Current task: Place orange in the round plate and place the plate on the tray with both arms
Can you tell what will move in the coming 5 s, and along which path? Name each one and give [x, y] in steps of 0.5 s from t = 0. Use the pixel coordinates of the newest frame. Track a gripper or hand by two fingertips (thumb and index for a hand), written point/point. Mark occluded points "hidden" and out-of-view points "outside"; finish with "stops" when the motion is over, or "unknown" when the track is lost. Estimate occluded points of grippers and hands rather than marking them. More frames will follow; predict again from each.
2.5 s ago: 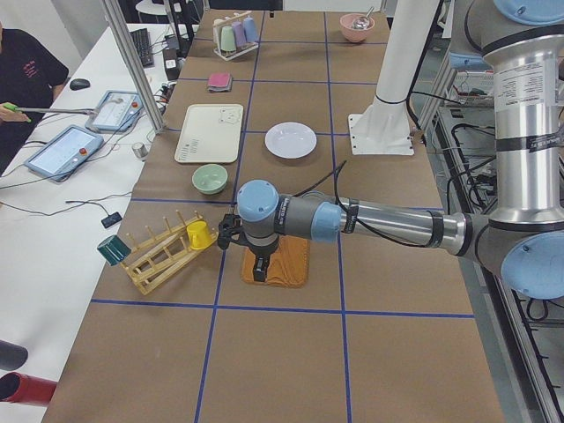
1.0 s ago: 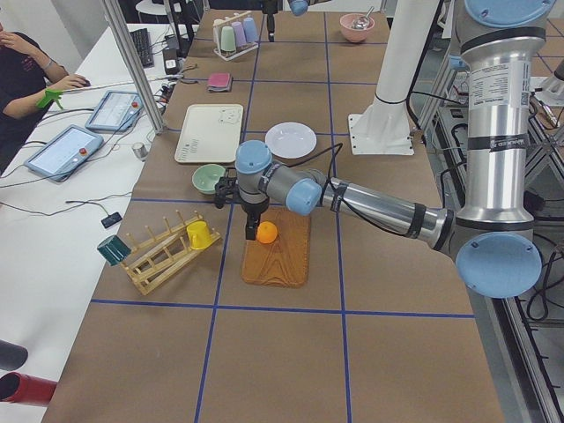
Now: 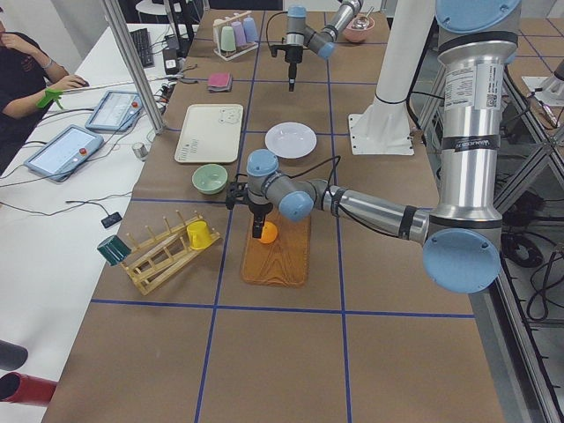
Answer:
orange: [267, 232] [267, 232] [267, 232] [267, 230] [268, 210] [271, 176] [274, 141] [285, 133] stops
robot's left gripper: [258, 237]/[262, 215] [257, 241]/[261, 219] [262, 242]/[265, 221] [265, 241]/[267, 221] [262, 227]/[265, 210] [260, 173]/[260, 158] [273, 147]/[272, 134] [286, 139]/[284, 127] [289, 138]/[287, 123] [288, 134]/[287, 118] [285, 133]/[284, 118]
robot's right gripper: [292, 89]/[292, 91] [296, 92]/[296, 95] [297, 94]/[297, 96] [298, 95]/[297, 97] [295, 98]/[295, 100] [289, 104]/[289, 107] [287, 106]/[287, 110] [289, 113]/[288, 116] [291, 117]/[291, 120] [294, 122]/[294, 124] [296, 125]/[295, 127]

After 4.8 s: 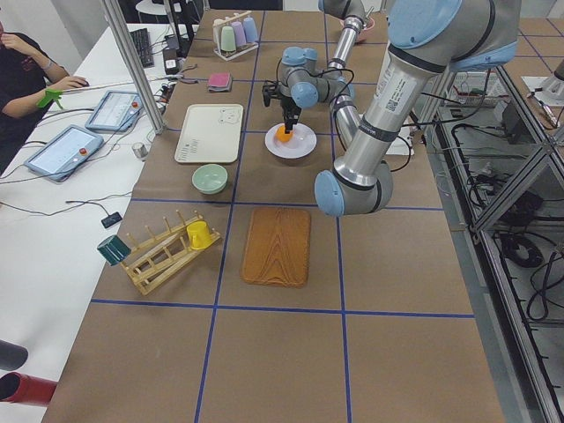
orange: [284, 134] [284, 135] [291, 138] [295, 141] [270, 134] [241, 127] [213, 124] [212, 131] stops
round white plate: [291, 140] [290, 142] [289, 141] [286, 140] [271, 131] [248, 123] [219, 119] [218, 125] stops
robot's left gripper: [286, 133]/[285, 117] [285, 135]/[283, 119] [283, 135]/[282, 119] [279, 135]/[278, 119] [265, 146]/[269, 129] [248, 163]/[256, 146] [241, 173]/[251, 156] [240, 175]/[249, 158] [239, 175]/[249, 158] [238, 176]/[247, 158] [239, 187]/[249, 169]
robot's right gripper: [295, 124]/[295, 127] [295, 124]/[295, 127] [292, 122]/[292, 123] [291, 119]/[291, 119] [282, 112]/[282, 112] [254, 103]/[254, 103] [233, 104]/[233, 105] [232, 109]/[232, 110] [233, 112]/[236, 114] [235, 108]/[243, 106] [241, 89]/[244, 81]

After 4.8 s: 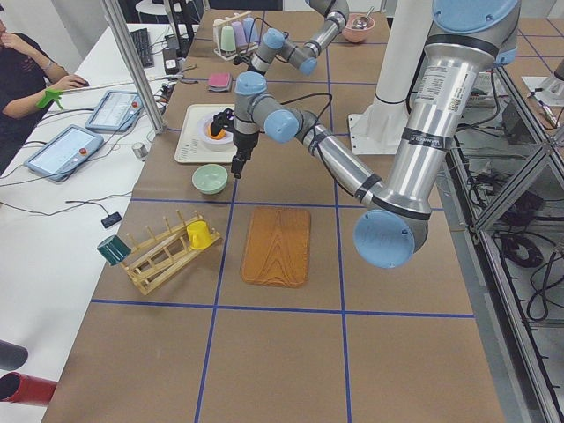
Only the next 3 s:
human hand on the left: [53, 92]/[60, 97] [53, 92]/[60, 97] [52, 91]/[61, 98] [51, 91]/[62, 99] [47, 91]/[60, 100] [27, 94]/[38, 103] [4, 101]/[10, 108]
human hand on the right: [77, 87]/[89, 85] [77, 87]/[89, 85] [54, 73]/[60, 72] [27, 55]/[26, 58] [6, 42]/[0, 47] [6, 54]/[0, 59] [4, 78]/[0, 83]
robot's left gripper: [238, 178]/[248, 161] [240, 201]/[250, 183] [239, 245]/[251, 223] [236, 289]/[249, 264] [237, 307]/[250, 280] [241, 310]/[253, 282] [246, 310]/[256, 282]
robot's right gripper: [239, 101]/[245, 95] [237, 69]/[239, 60] [244, 39]/[243, 30] [261, 25]/[260, 17] [270, 21]/[269, 14] stops

